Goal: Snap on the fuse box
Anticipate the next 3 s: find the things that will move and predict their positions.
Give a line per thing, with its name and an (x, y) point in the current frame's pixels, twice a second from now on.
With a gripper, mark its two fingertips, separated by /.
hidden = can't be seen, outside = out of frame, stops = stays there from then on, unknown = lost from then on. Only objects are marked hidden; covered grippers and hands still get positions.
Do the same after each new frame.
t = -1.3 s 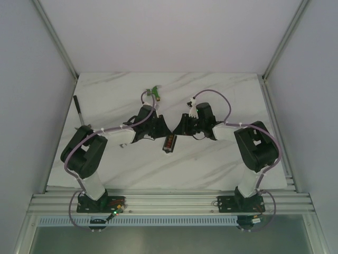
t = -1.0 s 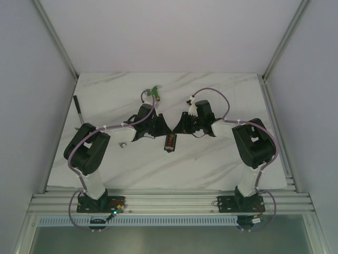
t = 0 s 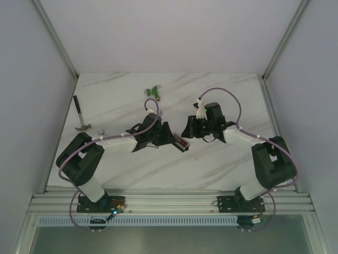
robot's left gripper: (169, 142)/(176, 141) (171, 137)/(176, 136) (154, 134)/(167, 132) (99, 127)/(114, 120) (93, 129)/(109, 125) (97, 125)/(114, 122) unknown
robot's right gripper: (182, 135)/(188, 134) (183, 141)/(186, 141) (191, 128)/(205, 128) (229, 119)/(247, 124) (236, 123)/(254, 127) (230, 122)/(248, 125) unknown

